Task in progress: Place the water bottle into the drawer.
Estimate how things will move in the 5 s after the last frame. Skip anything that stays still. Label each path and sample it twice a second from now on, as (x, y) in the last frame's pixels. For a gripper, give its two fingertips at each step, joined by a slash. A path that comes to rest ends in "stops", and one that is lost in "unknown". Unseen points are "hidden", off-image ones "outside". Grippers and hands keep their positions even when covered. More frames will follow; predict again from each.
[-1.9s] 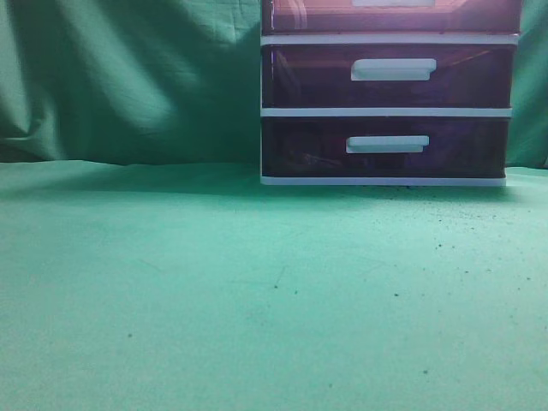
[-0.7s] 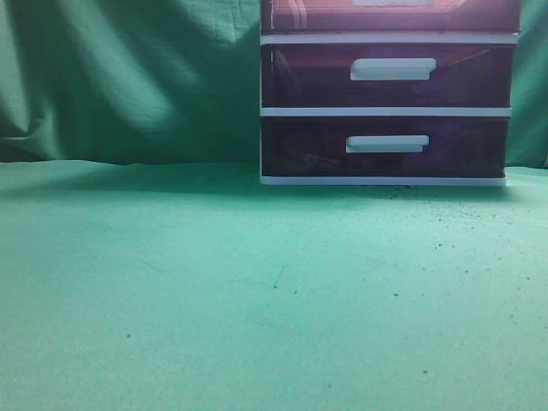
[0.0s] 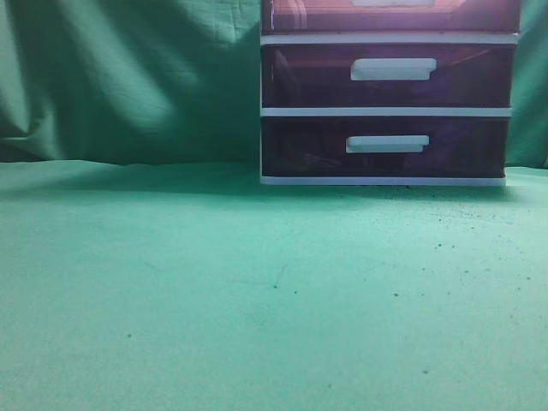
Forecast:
clear plastic water bottle: hidden hidden hidden hidden hidden hidden (62, 24) (61, 24) (58, 26) (52, 29) (50, 29)

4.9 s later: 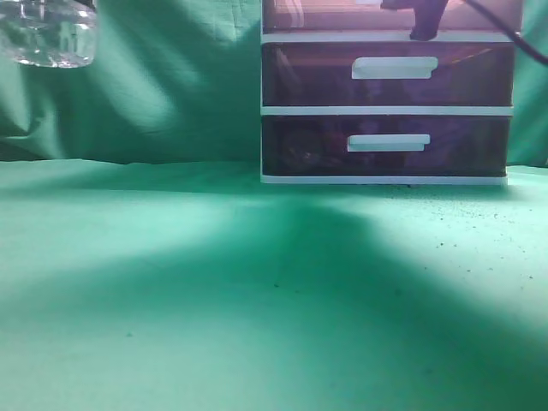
clear plastic water bottle: (47, 31) (60, 22) (73, 14) (84, 7) hidden hidden (320, 9) (323, 9) (347, 8) (400, 8) (390, 8)
translucent purple drawer: (391, 15) (397, 14) (402, 14) (406, 13) (408, 13) (408, 13) (408, 13) (408, 13) (408, 13) (408, 13) (402, 13)

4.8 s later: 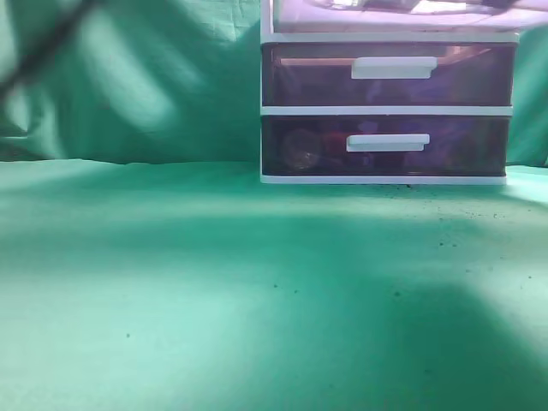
clear plastic water bottle: (398, 5) (377, 13) (375, 18) stops
translucent purple drawer: (405, 13) (397, 14) (391, 15) stops
right gripper: outside (394, 0)/(426, 32) (385, 2)/(415, 37) outside outside outside outside outside outside outside outside

